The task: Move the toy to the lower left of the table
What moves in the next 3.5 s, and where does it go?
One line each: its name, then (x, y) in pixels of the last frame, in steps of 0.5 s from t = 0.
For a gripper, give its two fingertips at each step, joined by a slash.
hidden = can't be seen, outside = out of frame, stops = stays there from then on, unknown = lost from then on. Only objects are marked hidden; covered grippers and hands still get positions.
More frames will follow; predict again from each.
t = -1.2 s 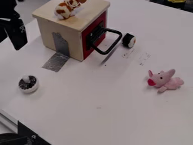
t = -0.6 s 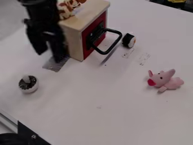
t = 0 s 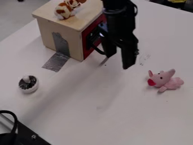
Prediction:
pink plush pig: (166, 81) (166, 81) (166, 80) (157, 70) (140, 55) (90, 68) (56, 100) (48, 103)
black robot gripper: (110, 57)/(127, 68) (137, 63)/(153, 77) (155, 75)/(167, 89) (148, 73)/(156, 82) (131, 60)/(137, 66) (82, 75)/(87, 80) (47, 107)/(53, 113) (32, 98)/(49, 111)

